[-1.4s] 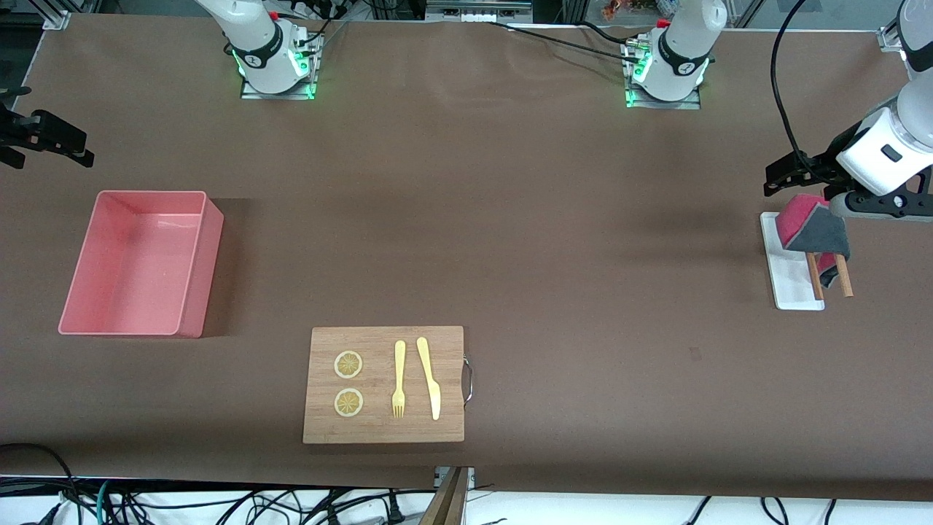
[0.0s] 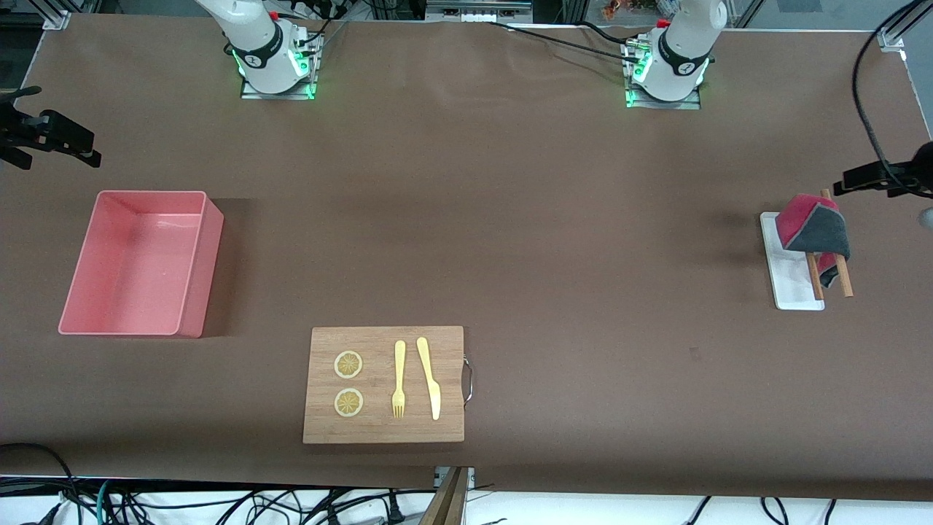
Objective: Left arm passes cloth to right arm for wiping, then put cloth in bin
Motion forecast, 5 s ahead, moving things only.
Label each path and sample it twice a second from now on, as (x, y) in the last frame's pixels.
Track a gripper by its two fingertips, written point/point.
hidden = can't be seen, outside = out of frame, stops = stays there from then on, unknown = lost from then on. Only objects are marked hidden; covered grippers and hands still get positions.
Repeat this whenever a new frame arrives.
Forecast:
grey and pink cloth: (815, 230) (815, 230) (815, 230) (815, 230) (815, 230) (815, 230) (815, 230) (815, 230) (819, 229) (828, 227) (856, 223)
robot's left gripper: (839, 190)/(889, 191) (916, 202)/outside (902, 247)/(907, 251) (883, 261)/(875, 256) (865, 270)/(855, 256) (838, 270)/(831, 256) (834, 271)/(827, 257) (825, 270)/(821, 262) (827, 260)/(826, 259) (862, 247)/(862, 246) (905, 230)/(905, 230)
robot's right gripper: (32, 164)/(96, 162) (40, 165)/(104, 162) (41, 165)/(105, 163) (39, 165)/(102, 163) (37, 165)/(100, 163) (36, 166)/(100, 164) (36, 166)/(100, 164) (34, 167)/(98, 166) (46, 180)/(107, 179) (93, 187)/(148, 193) (219, 211)/(256, 236)

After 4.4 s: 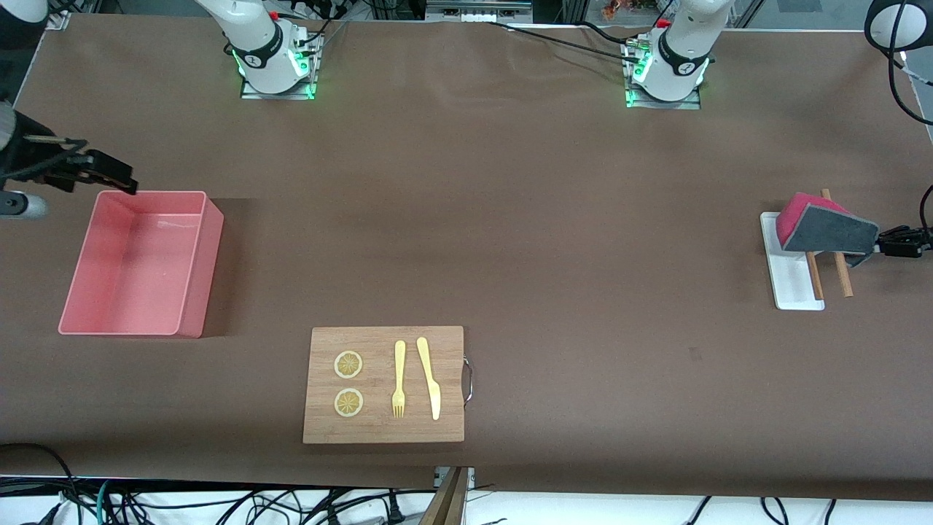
grey and pink cloth: (825, 227) (851, 224) (864, 215) (782, 217) (650, 246) (552, 281) (509, 282) (500, 276) (491, 269) stops
robot's left gripper: (856, 248)/(856, 248) (895, 234)/(895, 234) (908, 213)/(908, 213) (807, 216)/(808, 216) (691, 232)/(692, 231) (560, 256)/(561, 255) (519, 252)/(520, 251) (496, 236)/(497, 235) stops
robot's right gripper: (76, 187)/(133, 189) (200, 206)/(239, 229) (278, 224)/(306, 257) (341, 243)/(358, 282) (401, 252)/(414, 292) (438, 249)/(448, 289) (453, 251)/(458, 292) (462, 251)/(467, 291) (468, 256)/(472, 285) (472, 273)/(472, 277) (471, 277)/(471, 278)

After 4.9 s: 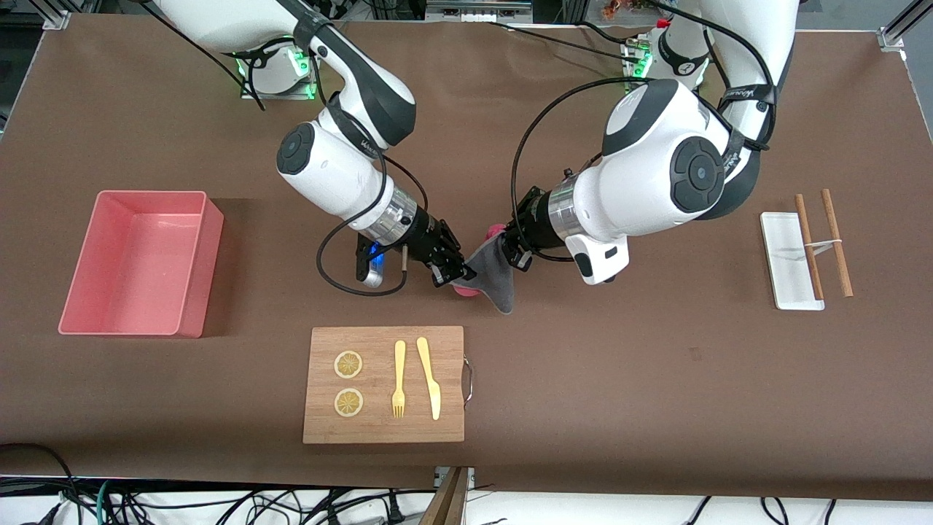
grey and pink cloth: (488, 270) (488, 271) (487, 278) (466, 252) (431, 238) (385, 246) (326, 251) (303, 257) (361, 258) (427, 258) (408, 249)
robot's left gripper: (497, 237)/(497, 236) (501, 253)/(507, 232) (551, 278)/(569, 229) (632, 271)/(664, 233) (703, 263)/(751, 246) (739, 246)/(795, 250) (763, 205)/(821, 216) (757, 204)/(814, 215) stops
robot's right gripper: (472, 276)/(472, 277) (470, 279)/(470, 280) (468, 271)/(468, 272) (451, 247)/(452, 248) (414, 236)/(415, 237) (362, 246)/(363, 247) (301, 254)/(302, 254) (271, 267)/(271, 267) (351, 267)/(352, 267) (417, 257)/(417, 257) (387, 253)/(387, 253)

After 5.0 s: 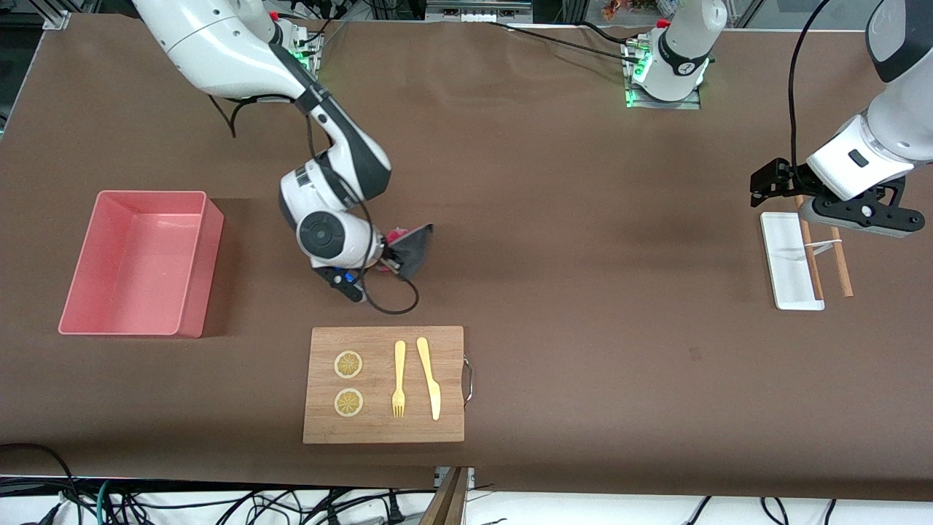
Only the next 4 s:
grey and pink cloth: (408, 249) (345, 250) (282, 251) (242, 250) (206, 250) (171, 249) stops
robot's right gripper: (387, 253)/(387, 253) (310, 268)/(311, 268) (265, 257)/(266, 257) (132, 215)/(133, 216) (93, 225)/(94, 225) (129, 248)/(132, 249) (95, 252)/(131, 253) (59, 216)/(112, 216) (29, 178)/(94, 174)

